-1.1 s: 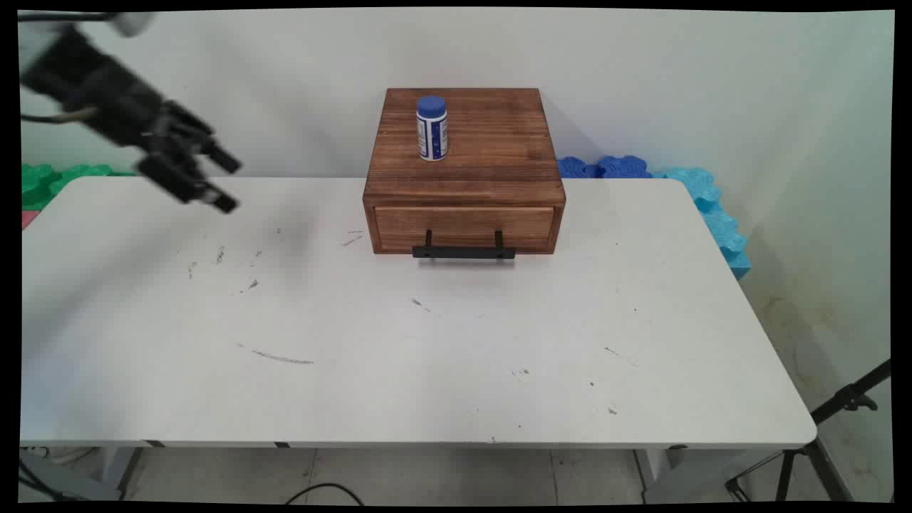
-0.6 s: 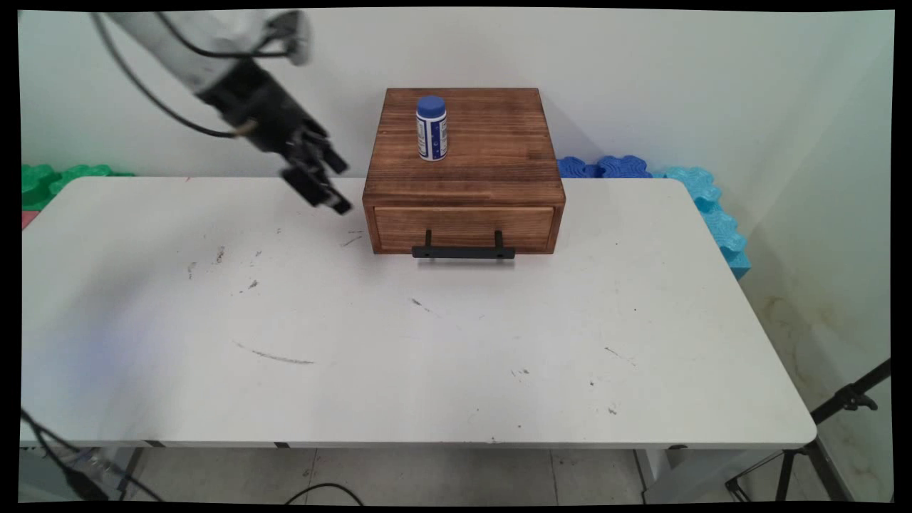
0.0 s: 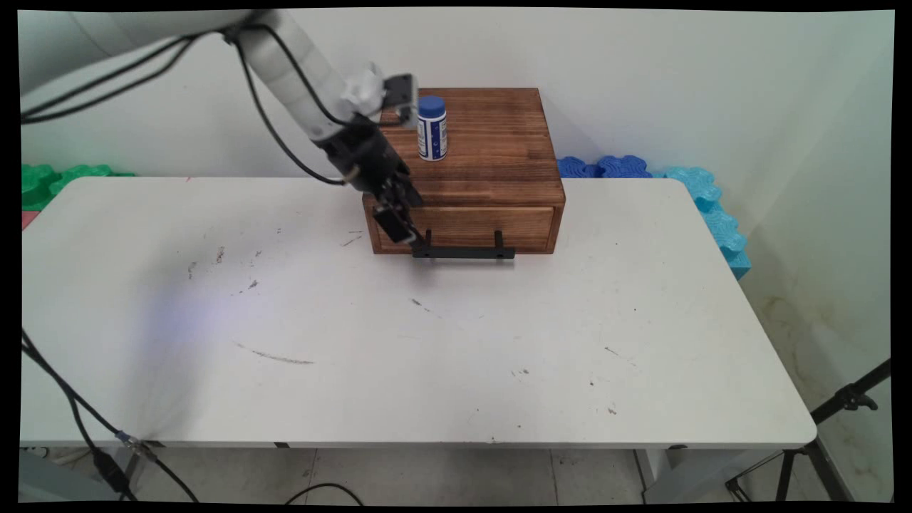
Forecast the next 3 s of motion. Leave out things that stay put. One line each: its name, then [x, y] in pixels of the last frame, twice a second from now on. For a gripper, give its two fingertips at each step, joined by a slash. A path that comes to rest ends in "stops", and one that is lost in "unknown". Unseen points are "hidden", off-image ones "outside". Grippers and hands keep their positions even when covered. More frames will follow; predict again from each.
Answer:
wooden drawer with black handle: [465, 225] [465, 225] [465, 225] [465, 225] [465, 229] [465, 240] [465, 255]
black robot gripper: [422, 244]/[418, 202] [446, 263]/[443, 221] [459, 280]/[456, 237] [468, 292]/[463, 249] [473, 304]/[467, 261] [476, 325]/[470, 279] [473, 351]/[468, 302]

